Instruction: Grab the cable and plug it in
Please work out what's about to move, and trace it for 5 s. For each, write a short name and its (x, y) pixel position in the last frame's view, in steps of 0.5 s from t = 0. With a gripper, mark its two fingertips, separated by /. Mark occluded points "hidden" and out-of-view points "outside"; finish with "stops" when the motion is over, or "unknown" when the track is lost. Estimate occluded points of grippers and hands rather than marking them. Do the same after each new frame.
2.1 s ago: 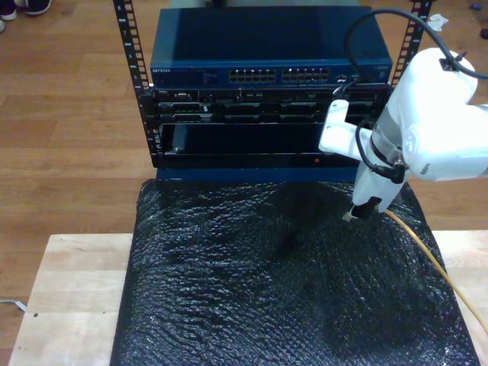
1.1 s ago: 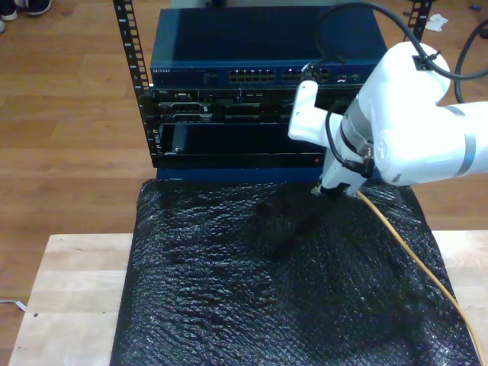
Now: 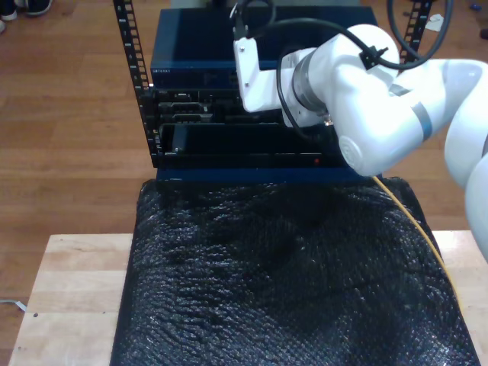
yellow ethernet cable: (398, 204) (406, 192) (409, 200) (412, 201) (413, 198) (416, 200) (416, 198) (417, 197) (416, 197) (415, 197) (412, 197)
robot's right gripper: (289, 100)/(289, 94) (318, 88)/(317, 83) (317, 104)/(316, 99) (318, 99)/(318, 93) (316, 87)/(316, 81) (321, 117)/(321, 111) (322, 107)/(322, 101) (348, 82)/(350, 77) (339, 85)/(341, 80) (344, 81)/(345, 77) (340, 86)/(341, 81)

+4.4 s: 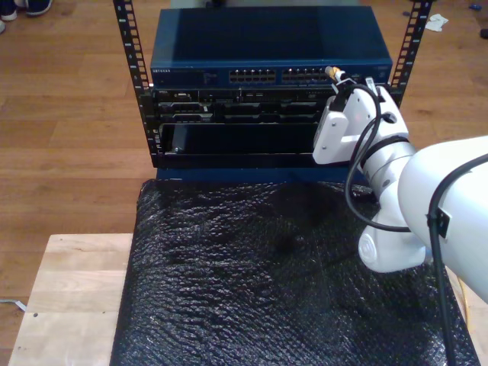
yellow ethernet cable: (416, 197) (413, 197) (410, 198) (407, 199) (404, 197) stops
robot's right gripper: (343, 85)/(344, 80) (341, 86)/(342, 82) (348, 85)/(349, 81) (342, 90)/(343, 86) (335, 86)/(335, 82) (332, 88)/(333, 84) (331, 91)/(332, 87) (331, 92)/(332, 88) (333, 90)/(334, 86) stops

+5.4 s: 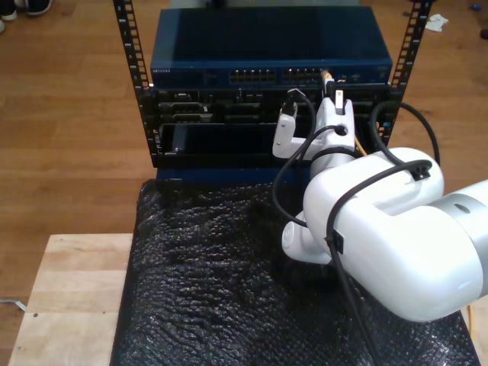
robot's right gripper: (331, 90)/(332, 86) (330, 86)/(331, 83) (331, 83)/(332, 79) (331, 84)/(333, 80) (334, 96)/(340, 75) (332, 126)/(337, 88) (392, 137)/(389, 92) outside/(485, 125) outside outside outside

